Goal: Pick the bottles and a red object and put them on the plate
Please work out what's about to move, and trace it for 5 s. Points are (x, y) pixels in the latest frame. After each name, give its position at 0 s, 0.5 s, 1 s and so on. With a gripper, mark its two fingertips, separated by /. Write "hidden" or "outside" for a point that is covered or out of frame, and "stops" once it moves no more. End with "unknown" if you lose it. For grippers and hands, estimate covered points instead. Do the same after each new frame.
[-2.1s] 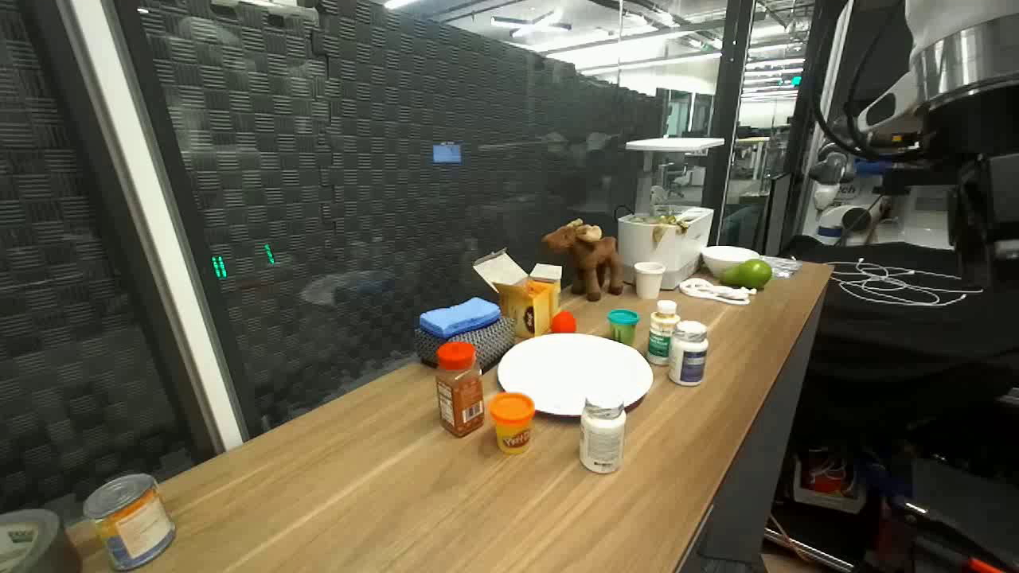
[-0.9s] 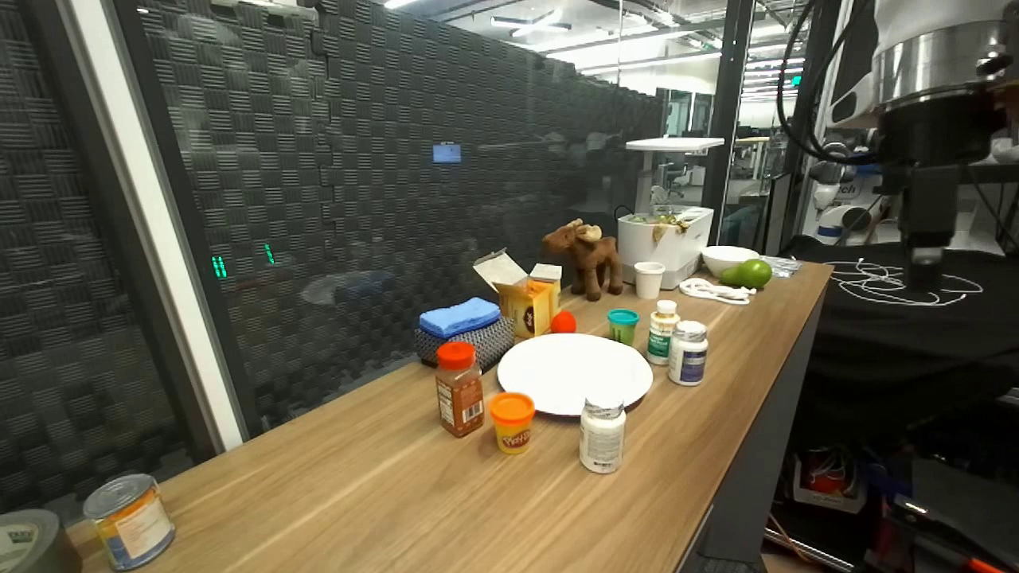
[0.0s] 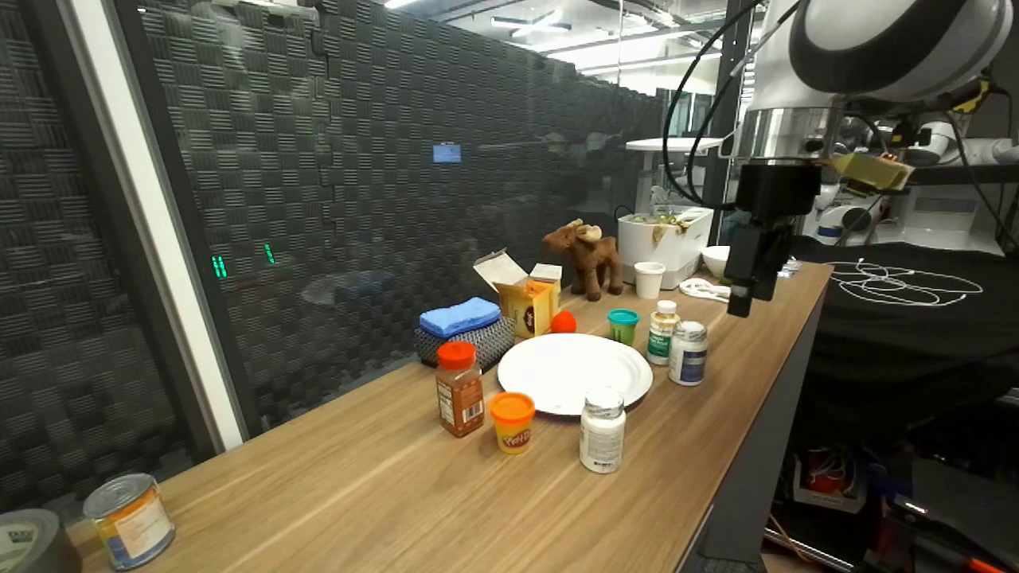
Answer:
white bottle with purple label: (688, 353) (688, 353) (688, 353) (688, 353) (686, 345) (647, 333) (609, 322) (577, 318) (560, 331) (550, 338) (548, 339)
gripper: (761, 300)/(739, 316) (730, 316)/(706, 334) (713, 321)/(688, 339) (707, 329)/(691, 340) (703, 321)/(691, 330) (706, 287)/(695, 297) (626, 273)/(614, 283) (583, 292)/(568, 299) (568, 302)/(553, 309) (562, 318)/(547, 326) (565, 305)/(541, 319)

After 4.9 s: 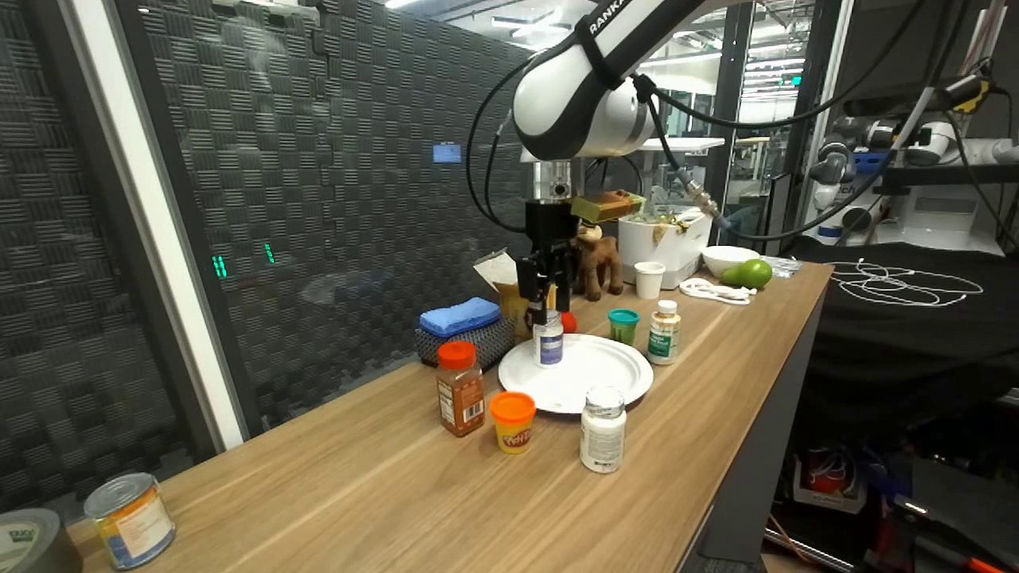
bottle with green label: (662, 333) (662, 333) (662, 333) (662, 333) (662, 333) (662, 333) (662, 333) (658, 322) (636, 310) (613, 323) (599, 329)
gripper: (563, 312)/(542, 324) (585, 266)/(557, 279) (659, 252)/(631, 262) (686, 272)/(658, 283) (688, 290)/(663, 304) (684, 304)/(663, 316) (672, 308)/(663, 313) (672, 294)/(663, 300) (645, 280)/(637, 286) (618, 294)/(610, 301) (596, 301)/(587, 306)

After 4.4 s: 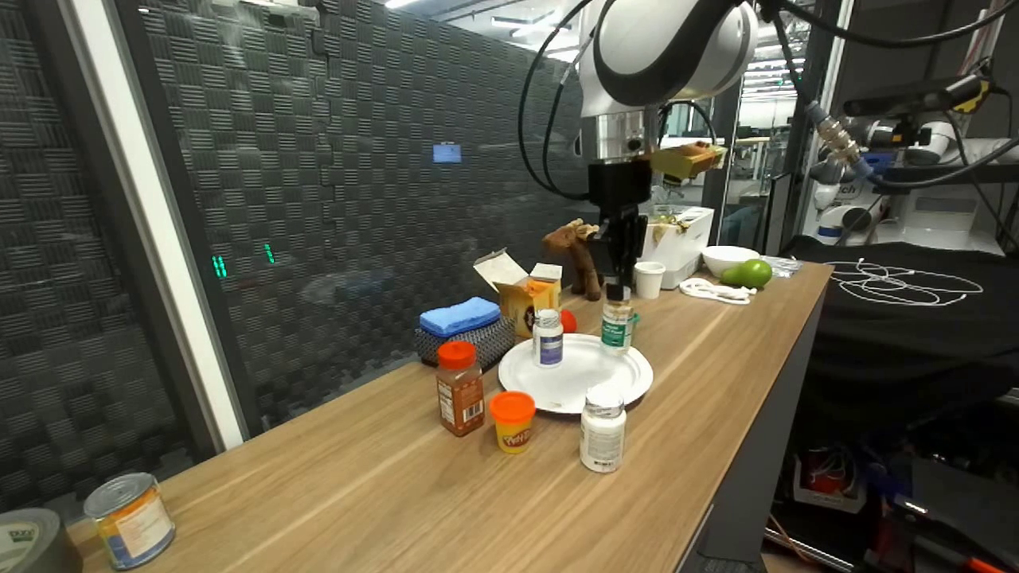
bottle with green label: (616, 322) (602, 328) (587, 335) stops
gripper: (626, 293)/(618, 300) (598, 300)/(590, 306) (593, 304)/(584, 310) (596, 296)/(576, 309) (617, 254)/(588, 266) (640, 264)/(608, 276) (643, 289)/(610, 302) (650, 300)/(617, 313) (645, 304)/(612, 317) (643, 318)/(618, 329) (637, 312)/(619, 319)

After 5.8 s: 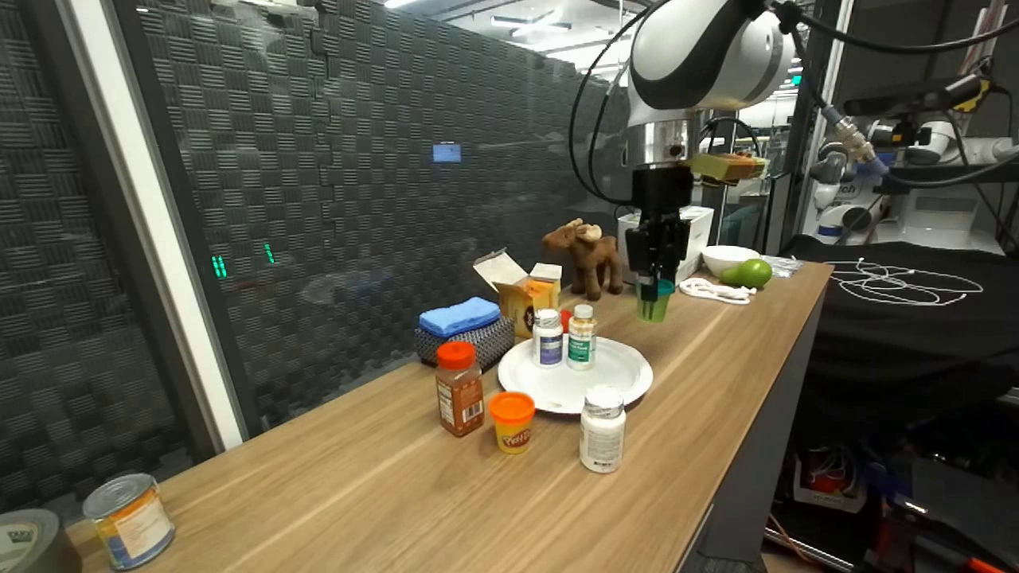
green tub with teal lid: (654, 301) (661, 341) (638, 352) (616, 347) (617, 350) stops
gripper: (668, 294)/(653, 302) (672, 330)/(665, 345) (647, 341)/(642, 358) (623, 332)/(615, 348) (628, 337)/(619, 352) (628, 343)/(618, 356) (632, 321)/(613, 343) (650, 289)/(631, 309) (656, 319)/(649, 350) (656, 376)/(665, 421) (625, 385)/(633, 434)

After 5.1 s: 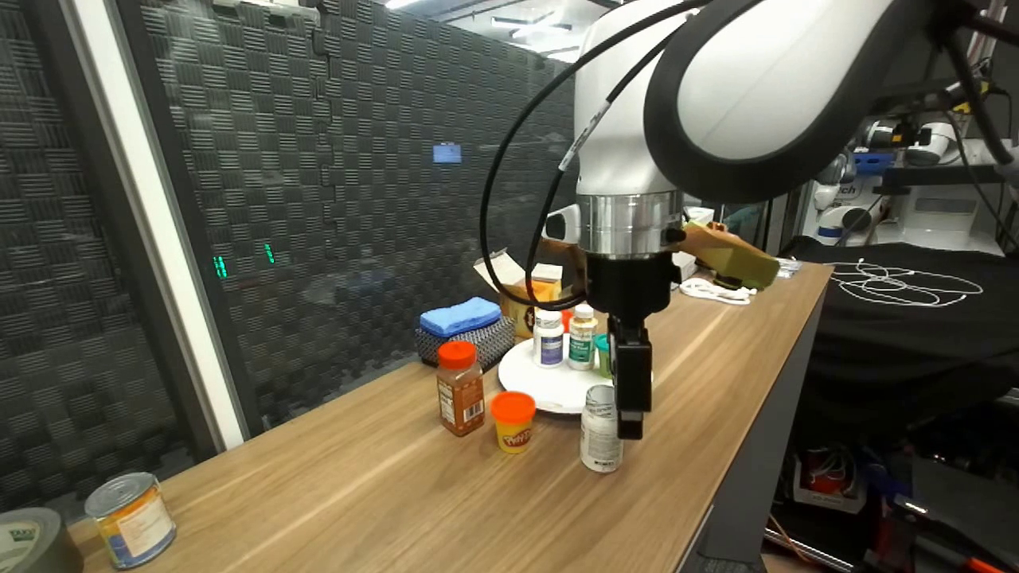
white pill bottle: (602, 430) (602, 430) (601, 411) (570, 366) (551, 353) (542, 354) (541, 361) stops
gripper: (621, 386)/(630, 435) (607, 393)/(612, 432) (602, 380)/(604, 402) (573, 330)/(572, 347) (555, 324)/(550, 339) (545, 326)/(536, 340) (548, 335)/(538, 349) (545, 326)/(525, 348) (508, 282)/(482, 306) (492, 312)/(468, 345) (501, 344)/(482, 383)

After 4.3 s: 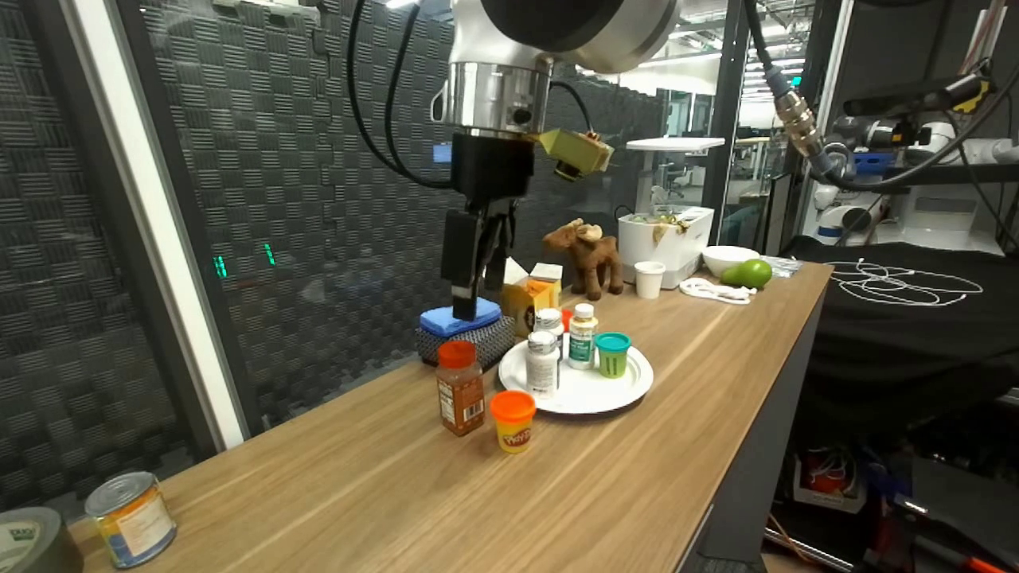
spice jar with red lid: (460, 388) (460, 388) (460, 388) (459, 388) (455, 387) (455, 384) (455, 384) (456, 383) (459, 371) (485, 309) (573, 272)
gripper: (493, 290)/(466, 319) (498, 334)/(478, 372) (499, 345)/(479, 384) (486, 349)/(465, 387) (468, 349)/(446, 382) (470, 332)/(447, 369) (468, 333)/(445, 370) (458, 344)/(442, 368) (459, 333)/(446, 352) (482, 270)/(468, 287) (574, 236)/(564, 251)

